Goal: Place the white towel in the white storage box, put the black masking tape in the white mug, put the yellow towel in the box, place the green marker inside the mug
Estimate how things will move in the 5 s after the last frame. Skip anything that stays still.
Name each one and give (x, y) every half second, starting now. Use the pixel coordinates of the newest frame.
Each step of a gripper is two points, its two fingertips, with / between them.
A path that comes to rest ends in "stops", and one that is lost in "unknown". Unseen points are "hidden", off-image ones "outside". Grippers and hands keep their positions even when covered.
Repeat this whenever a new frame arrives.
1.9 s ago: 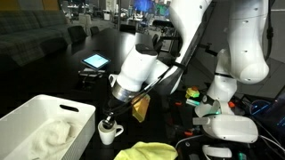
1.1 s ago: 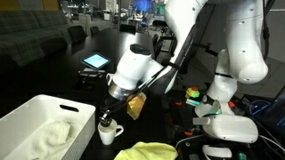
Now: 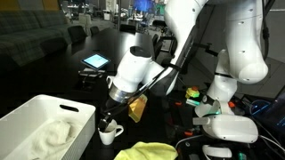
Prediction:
gripper: (108, 122)/(102, 131) (123, 128)/(116, 147) (130, 133)/(125, 154) (126, 137)/(122, 158) (132, 147)/outside (127, 147)/outside (124, 148)/outside (125, 151)/outside (124, 156)/outside (122, 158)/(122, 158) (120, 150)/(119, 153)

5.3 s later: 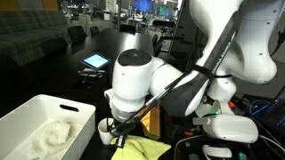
yellow towel: (139, 150) (127, 141) (127, 146) (127, 146) (127, 146) (127, 146) (127, 146) (127, 146) (127, 146) (127, 146) (128, 141)
gripper: (122, 139)/(121, 142) (132, 115)/(131, 118) (137, 90)/(136, 92) (135, 94)/(135, 96) (144, 129)/(144, 145) (138, 136)/(141, 157) (123, 135)/(125, 155) (123, 142)/outside (124, 149)/outside (122, 153)/(123, 156) (120, 145)/(121, 148)

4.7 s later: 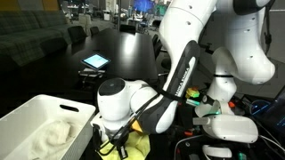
yellow towel: (127, 146) (129, 136) (133, 123) (143, 95) (133, 77) (100, 67) (72, 74) (47, 91) (37, 99) (44, 132) (46, 140)
green marker: hidden hidden (122, 141) (122, 142) (124, 146) (123, 142) (123, 144) stops
gripper: (120, 151)/(121, 154) (123, 136)/(124, 138) (135, 105)/(136, 108) (146, 73)/(147, 75) (137, 51)/(137, 53) (100, 40)/(100, 42) (68, 46)/(67, 47) (45, 62)/(44, 63) (33, 71)/(32, 73) (36, 70)/(25, 80) (42, 66)/(25, 89)

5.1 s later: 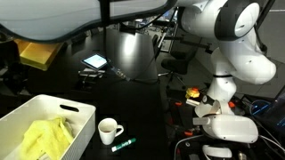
gripper: (44, 67)/(28, 90) (72, 73)/(65, 95) (98, 87)/(93, 106) (123, 104)/(120, 122) (138, 115)/(139, 132) (128, 110)/(133, 125) (121, 121)/(129, 136) (122, 131)/(131, 144) (121, 135)/(130, 147) (121, 134)/(129, 146) (122, 122)/(129, 137)

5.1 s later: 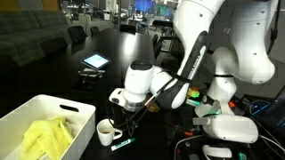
green marker: (123, 144) (123, 144) (123, 144) (123, 143) (122, 143) (122, 143) (121, 140) (124, 137) (132, 130) (138, 121) (137, 111)
gripper: (122, 121)/(130, 136) (132, 123)/(137, 139) (134, 128)/(138, 144) (129, 128)/(132, 143) (124, 128)/(129, 143) (122, 132)/(127, 144) (123, 136)/(125, 140) (127, 135)/(129, 138) (136, 127)/(138, 129) (142, 116)/(144, 118) (142, 106)/(143, 108)

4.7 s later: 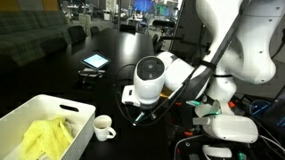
green marker: (139, 118) (135, 108) (126, 104) (116, 100) (110, 101) (108, 104) (105, 106) (104, 107) (102, 108) (101, 110) (102, 115)
gripper: (143, 113)/(145, 115) (140, 104)/(141, 105) (132, 94)/(134, 96) (122, 91)/(123, 93) (115, 94)/(117, 96) (114, 97)/(116, 99) (111, 99)/(113, 101) (109, 100)/(111, 102) (108, 101)/(109, 103) (106, 101)/(108, 102) (103, 97)/(110, 105)

